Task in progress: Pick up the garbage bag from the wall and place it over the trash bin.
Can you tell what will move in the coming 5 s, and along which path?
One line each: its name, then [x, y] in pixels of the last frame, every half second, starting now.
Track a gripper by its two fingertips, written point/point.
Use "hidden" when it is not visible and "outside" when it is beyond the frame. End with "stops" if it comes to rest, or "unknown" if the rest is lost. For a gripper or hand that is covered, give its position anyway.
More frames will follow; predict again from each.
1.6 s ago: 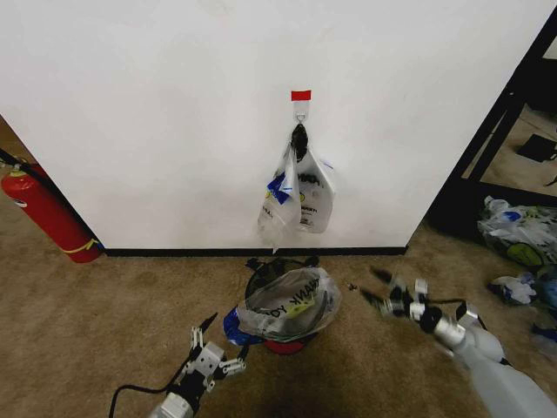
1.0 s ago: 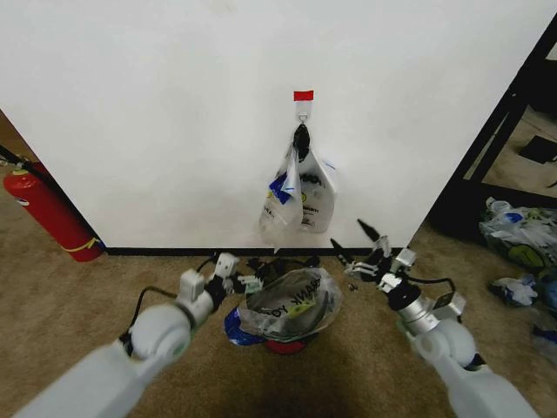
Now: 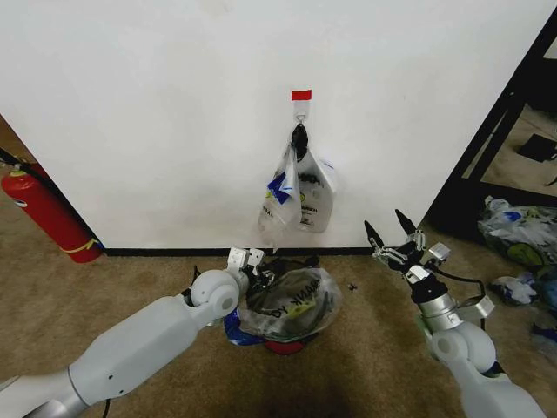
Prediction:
clear plastic bag with blue handles: [285, 307] [279, 306] [274, 307] [276, 316] [277, 322] [278, 322] [278, 322] [278, 322] [274, 319] stops
red trash bin with black rim: [285, 306] [275, 304] [267, 304] [268, 311] stops
robot's left gripper: [262, 268]/[274, 272] [259, 272]/[260, 272] [230, 298]/[232, 297] [234, 306]/[238, 304] [221, 290]/[243, 284] [238, 301]/[268, 300] [255, 302]/[268, 300] [261, 297]/[261, 297] [247, 292]/[247, 292] [229, 286]/[229, 286] [234, 292]/[234, 292]
robot's right gripper: [396, 211]/[370, 224] [395, 216]/[370, 227] [389, 220]/[365, 230] [387, 226]/[363, 236] [384, 230]/[360, 239] [378, 238]/[354, 248] [377, 240]/[353, 249] [376, 244]/[352, 253] [375, 248]/[351, 257] [368, 258]/[348, 268] [334, 273]/[315, 281]

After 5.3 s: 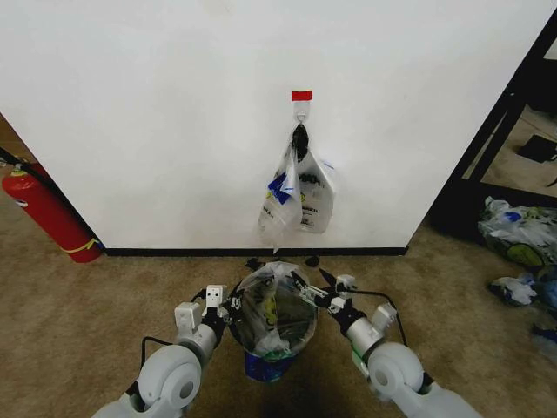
clear plastic bag with blue handles: [274, 316] [273, 316] [274, 319] [277, 320] [284, 310] [288, 292] [291, 281] [292, 269] [296, 261] [291, 257] [290, 256]
red trash bin with black rim: [272, 314] [271, 314] [270, 318] [271, 318] [280, 309] [294, 295] [301, 280] [303, 267] [308, 260] [303, 258] [303, 258]
robot's left gripper: [243, 291]/[243, 291] [241, 289]/[241, 289] [241, 290]/[241, 290] [245, 292]/[245, 292] [250, 282]/[250, 282] [232, 272]/[232, 272] [232, 276]/[232, 276] [231, 269]/[240, 271] [235, 287]/[260, 278] [260, 298]/[283, 284] [272, 291]/[282, 286]
robot's right gripper: [318, 270]/[295, 273] [312, 290]/[291, 296] [306, 296]/[295, 301] [296, 301]/[295, 301] [308, 280]/[307, 280] [332, 269]/[331, 269] [338, 257]/[337, 257] [341, 252]/[340, 252] [346, 253]/[345, 252] [339, 251]/[339, 250] [339, 251]/[339, 251]

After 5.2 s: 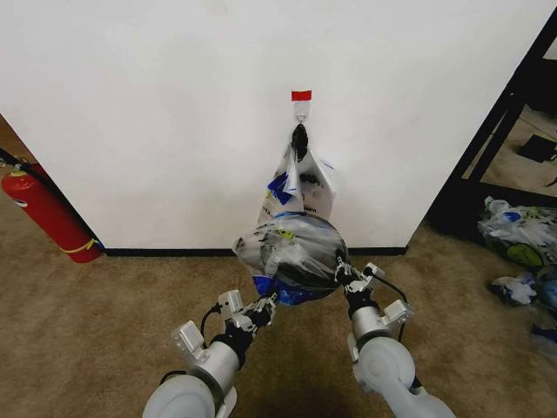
clear plastic bag with blue handles: [291, 256] [292, 258] [286, 262] [286, 261] [292, 263] [296, 265] [299, 296] [306, 313] [302, 317] [298, 320] [295, 321]
red trash bin with black rim: [304, 258] [305, 257] [298, 260] [295, 260] [301, 259] [303, 260] [301, 292] [305, 309] [301, 314] [297, 318] [294, 321]
robot's left gripper: [275, 291]/[279, 289] [269, 300]/[270, 300] [256, 307]/[256, 307] [242, 313]/[244, 313] [227, 320]/[247, 320] [253, 316]/[282, 322] [206, 240]/[233, 241] [251, 266]/[276, 268] [252, 280]/[276, 280] [260, 278]/[273, 279] [264, 277]/[264, 277]
robot's right gripper: [340, 251]/[340, 251] [342, 251]/[341, 251] [337, 256]/[336, 255] [334, 257]/[334, 257] [344, 257]/[344, 256] [342, 256]/[342, 256] [337, 268]/[337, 268] [334, 278]/[333, 278] [323, 281]/[323, 281] stops

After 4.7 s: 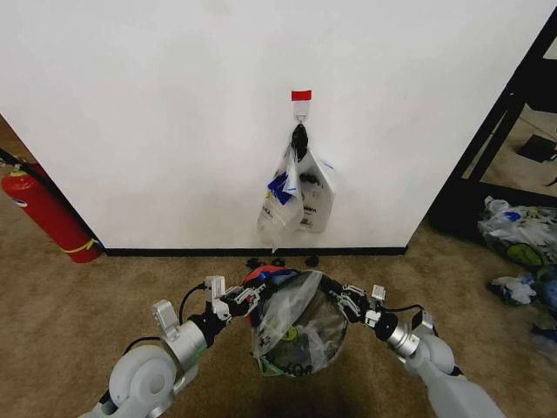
clear plastic bag with blue handles: [297, 321] [294, 321] [291, 321] [292, 315] [292, 298] [275, 291] [260, 290] [247, 294] [237, 303] [227, 313] [238, 299]
red trash bin with black rim: [296, 320] [292, 323] [288, 326] [292, 317] [296, 299] [276, 292] [261, 293] [249, 295] [240, 302] [231, 311] [242, 297]
robot's left gripper: [263, 278]/[270, 278] [255, 274]/[255, 274] [246, 268]/[248, 268] [232, 266]/[244, 269] [215, 257]/[241, 265] [241, 273]/[263, 279] [256, 288]/[259, 289] [245, 295]/[246, 295] [244, 294]/[244, 294] [236, 280]/[236, 280] [235, 282]/[235, 282]
robot's right gripper: [323, 281]/[323, 281] [323, 282]/[323, 282] [321, 283]/[321, 284] [326, 281]/[326, 281] [328, 272]/[328, 272] [312, 269]/[312, 269] [296, 273]/[296, 273] [286, 277]/[285, 277] [277, 281]/[277, 282] [270, 289]/[270, 290] [281, 277]/[281, 277]

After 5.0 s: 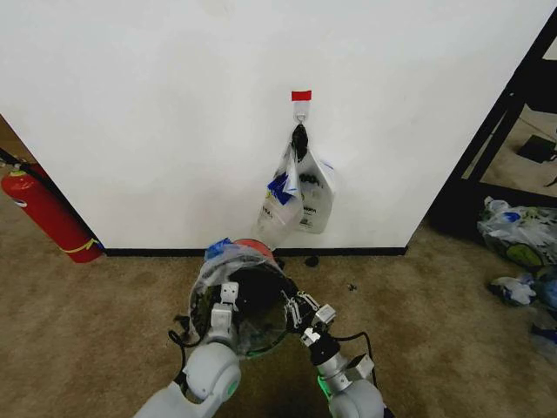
robot's left gripper: [235, 282]/[235, 282] [241, 277]/[242, 278] [229, 272]/[229, 272] [246, 276]/[246, 276] [244, 288]/[244, 288] [243, 279]/[243, 279] [241, 292]/[241, 292] [237, 305]/[238, 305] [249, 303]/[249, 303] [256, 295]/[257, 295] [250, 272]/[250, 272]
robot's right gripper: [281, 277]/[281, 277] [278, 282]/[277, 282] [277, 286]/[276, 286] [271, 291]/[270, 292] [280, 277]/[280, 278] [273, 286]/[272, 286] [276, 283]/[275, 284] [275, 282]/[275, 282] [272, 286]/[271, 287] [275, 281]/[275, 281] [273, 285]/[272, 285]

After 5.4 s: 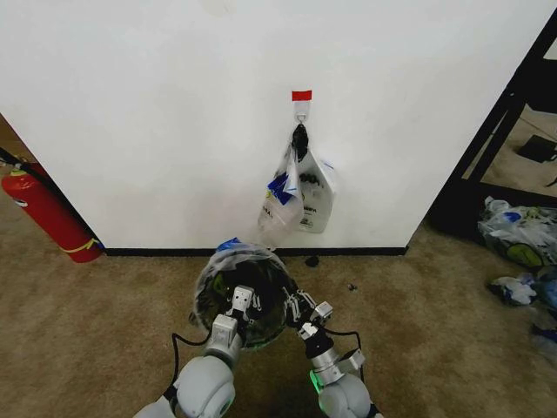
clear plastic bag with blue handles: [243, 295] [267, 284] [285, 264] [283, 264] [285, 265] [289, 277] [296, 292] [292, 293] stops
red trash bin with black rim: [245, 297] [271, 282] [291, 263] [288, 263] [286, 265] [292, 279] [296, 295] [293, 296] stops
robot's left gripper: [256, 282]/[256, 282] [242, 274]/[245, 275] [215, 305]/[238, 310] [206, 293]/[240, 301] [213, 292]/[246, 301] [217, 295]/[251, 307] [218, 294]/[253, 306] [218, 297]/[253, 308] [219, 298]/[254, 310] [219, 296]/[254, 308] [255, 298]/[289, 315]
robot's right gripper: [283, 275]/[283, 275] [309, 266]/[309, 266] [330, 259]/[330, 259] [326, 262]/[326, 262] [326, 263]/[326, 263] [327, 275]/[327, 275] [331, 290]/[331, 290] [333, 285]/[321, 273] [345, 300]/[323, 283] [348, 299]/[328, 284] [339, 301]/[321, 285]

